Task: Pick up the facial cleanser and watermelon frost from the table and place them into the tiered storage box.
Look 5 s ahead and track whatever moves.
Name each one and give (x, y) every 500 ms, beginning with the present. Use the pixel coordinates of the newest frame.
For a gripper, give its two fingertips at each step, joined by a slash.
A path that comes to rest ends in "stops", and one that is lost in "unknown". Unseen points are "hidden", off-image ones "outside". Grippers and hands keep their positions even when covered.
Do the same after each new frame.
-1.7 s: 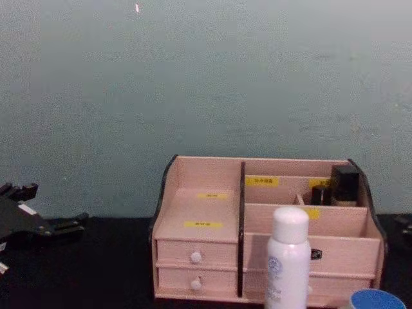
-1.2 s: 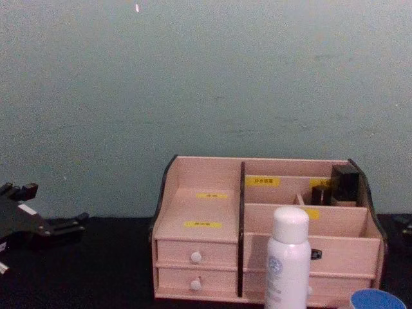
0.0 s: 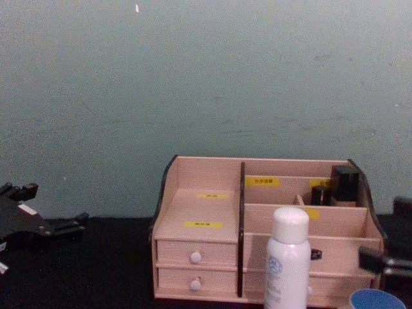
white spray bottle: (288, 274) (288, 274) (288, 274) (288, 274) (288, 274) (288, 274) (288, 274) (289, 273) (290, 270) (289, 207) (293, 138)
robot's right gripper: (364, 255)/(398, 206) (326, 277)/(358, 234) (298, 269)/(333, 233) (274, 270)/(311, 237) (261, 269)/(299, 239) (263, 276)/(301, 246) (263, 276)/(301, 247) (267, 270)/(293, 250) (269, 268)/(292, 250) (269, 213)/(292, 197) (274, 123)/(299, 114)

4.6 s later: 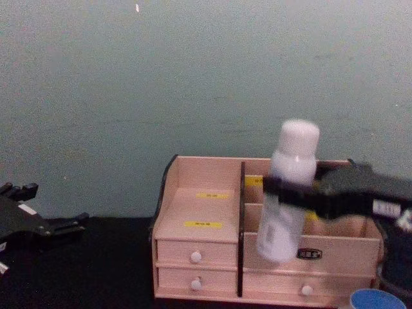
white spray bottle: (288, 191) (294, 125) (292, 135) (286, 147) (285, 161) (285, 177) (285, 178) (280, 185) stops
robot's right gripper: (269, 188)/(292, 173) (275, 117)/(301, 108) (275, 127)/(300, 120) (270, 139)/(294, 132) (269, 154)/(293, 146) (268, 171)/(292, 162) (268, 172)/(292, 163) (263, 174)/(297, 161) (260, 175)/(300, 160) (276, 164)/(317, 146) (319, 182)/(357, 156)

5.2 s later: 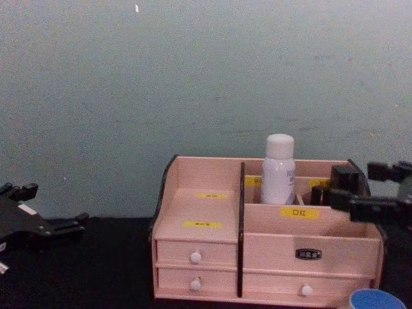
robot's right gripper: (336, 201)/(372, 173) (361, 261)/(393, 228) (366, 302)/(398, 266) outside/(396, 282) outside/(397, 289) outside/(396, 292) outside/(394, 295) outside/(394, 297) outside/(394, 296) outside/(391, 297) outside/(388, 300)

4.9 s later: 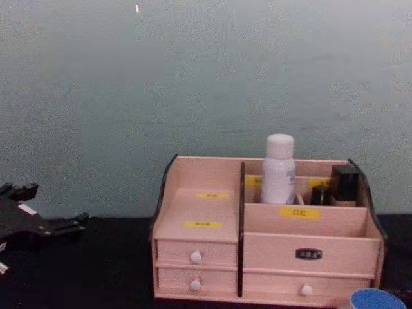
clear jar with blue lid: (370, 308) (368, 308) (357, 302) (334, 283) (285, 234) (242, 193) (216, 176) (209, 183) (208, 190) (208, 190) (206, 194)
robot's right gripper: outside/(388, 300) outside/(387, 299) outside/(378, 286) (329, 282)/(349, 254) (271, 226)/(294, 201) (225, 184)/(250, 164) (202, 170)/(229, 154) (194, 177)/(221, 163) (193, 183)/(220, 172) (193, 183)/(220, 172) (189, 185)/(224, 169)

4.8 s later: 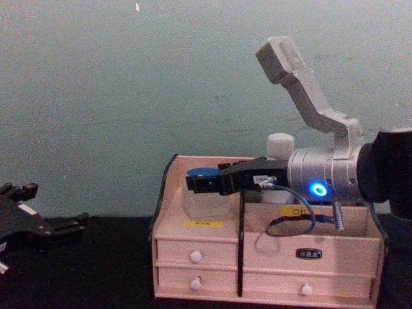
robot's right gripper: (192, 183)/(221, 170) (188, 185)/(225, 168) (200, 159)/(238, 141) (263, 199)/(294, 173) (387, 198)/outside outside outside outside stops

